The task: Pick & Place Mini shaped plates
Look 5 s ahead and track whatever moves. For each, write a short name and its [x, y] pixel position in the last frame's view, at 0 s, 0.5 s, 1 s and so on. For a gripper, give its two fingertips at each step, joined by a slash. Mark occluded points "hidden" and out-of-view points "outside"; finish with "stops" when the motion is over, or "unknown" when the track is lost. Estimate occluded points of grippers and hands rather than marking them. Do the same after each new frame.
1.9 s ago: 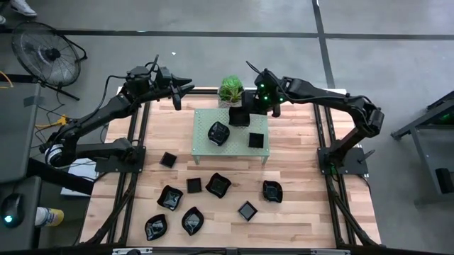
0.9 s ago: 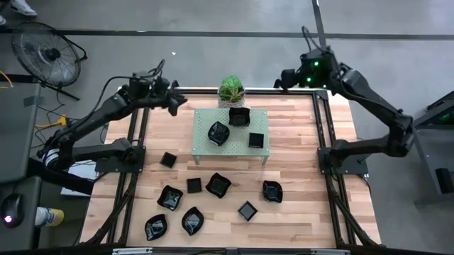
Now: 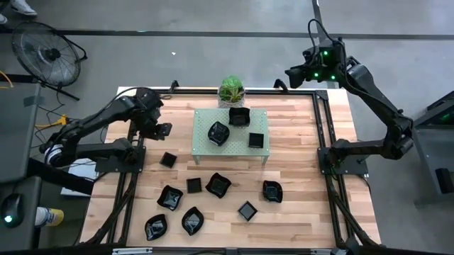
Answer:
small square black plate: [168, 160] [168, 160] [168, 160] [168, 160] [168, 160] [168, 160] [169, 161] [168, 160] [166, 152] [175, 126] [193, 89]
robot's left gripper: [159, 139]/[164, 139] [160, 151]/[166, 152] [161, 154]/[167, 155] [163, 154]/[168, 156] [160, 157]/[166, 159] [163, 157]/[168, 158] [164, 158]/[167, 158] [165, 159]/[165, 159] [161, 150]/[161, 150] [164, 126]/[164, 126] [188, 88]/[188, 88]
robot's right gripper: [285, 72]/[290, 69] [284, 72]/[289, 69] [283, 72]/[287, 69] [282, 73]/[286, 70] [282, 74]/[286, 71] [281, 74]/[285, 71] [281, 75]/[285, 72] [281, 76]/[284, 72] [281, 76]/[284, 72] [280, 78]/[283, 74] [267, 82]/[269, 77]

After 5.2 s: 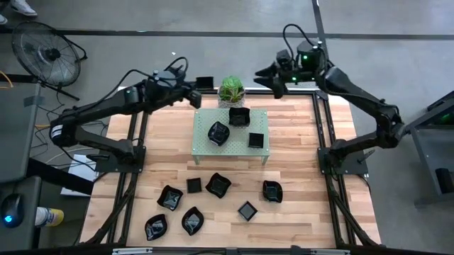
small square black plate: [205, 83] [219, 71] [221, 68] [221, 68] [221, 68] [221, 68] [221, 68] [221, 68] [222, 69] [222, 69] [226, 68]
robot's left gripper: [199, 81]/[199, 81] [212, 69]/[212, 69] [214, 66]/[214, 66] [214, 66]/[214, 66] [214, 67]/[214, 67] [214, 67]/[214, 67] [215, 67]/[215, 67] [215, 69]/[216, 69] [215, 69]/[218, 71] [214, 69]/[217, 71] [211, 66]/[216, 71]
robot's right gripper: [254, 80]/[255, 75] [236, 74]/[240, 68] [228, 71]/[232, 65] [228, 68]/[231, 63] stops

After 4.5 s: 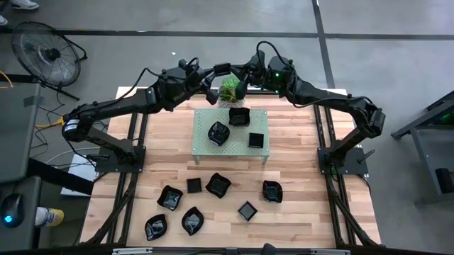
small square black plate: [222, 69] [226, 68] [234, 69] [258, 83] [263, 115] [263, 134] [257, 135] [257, 137] stops
robot's left gripper: [214, 69]/[217, 71] [211, 66]/[216, 71] [193, 64]/[202, 72] [187, 77]/[196, 85] [184, 84]/[191, 92] [187, 94]/[193, 102] stops
robot's right gripper: [229, 66]/[229, 66] [230, 65]/[230, 65] [239, 62]/[239, 62] [270, 80]/[270, 80] [278, 114]/[278, 114] [269, 134]/[269, 134] [264, 134]/[264, 134] [262, 138]/[262, 138] stops

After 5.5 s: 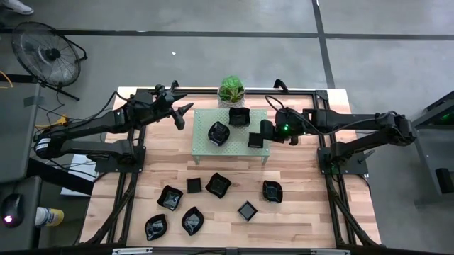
robot's left gripper: [187, 94]/[193, 102] [187, 94]/[193, 103] [187, 96]/[193, 103] [185, 97]/[191, 103] [187, 101]/[192, 107] [191, 108]/[194, 115] [191, 117]/[193, 125] stops
robot's right gripper: [262, 137]/[264, 138] [267, 133]/[270, 133] [286, 139]/[289, 138] [293, 165]/[296, 163] [293, 191]/[296, 188] [285, 197]/[288, 196] [282, 196]/[286, 195] [280, 193]/[284, 192] [281, 192]/[284, 191] [278, 192]/[281, 191] [280, 191]/[280, 191]

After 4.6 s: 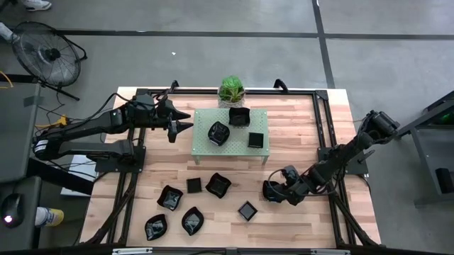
leaf-shaped black dish: [272, 191] [273, 192] [267, 191] [258, 180] [246, 154] [235, 129] [225, 111] [216, 98] [210, 90] stops
robot's left gripper: [191, 116]/[193, 124] [191, 116]/[193, 124] [191, 115]/[193, 122] [192, 114]/[194, 120] [193, 107]/[195, 113] [189, 97]/[193, 103] [196, 96]/[200, 103] [199, 91]/[204, 98] [197, 86]/[203, 92] stops
robot's right gripper: [278, 192]/[281, 191] [280, 191]/[280, 190] [276, 190]/[276, 190] [265, 170]/[265, 170] [259, 131]/[259, 131] [246, 124]/[246, 124] [238, 100]/[238, 100] [221, 91]/[221, 91] [221, 88]/[221, 88] stops

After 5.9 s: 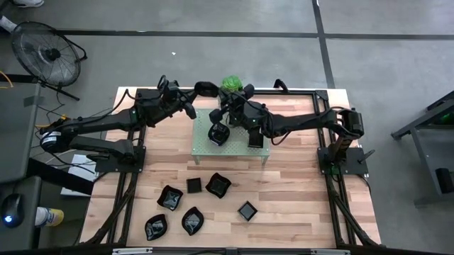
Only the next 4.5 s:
leaf-shaped black dish: [206, 89] [204, 91] [201, 94] [201, 100] [208, 113] [211, 123] [212, 127] [215, 127] stops
robot's left gripper: [200, 89]/[200, 89] [200, 90]/[200, 90] [199, 90]/[199, 90] [193, 100]/[193, 100] [200, 113]/[200, 113] [205, 127]/[205, 127] [203, 127]/[203, 127] [206, 126]/[206, 126] stops
robot's right gripper: [217, 88]/[217, 88] [209, 94]/[214, 89] [216, 89]/[225, 80] [247, 81]/[257, 73] [269, 88]/[278, 79] [274, 104]/[281, 96] [278, 110]/[285, 102] stops

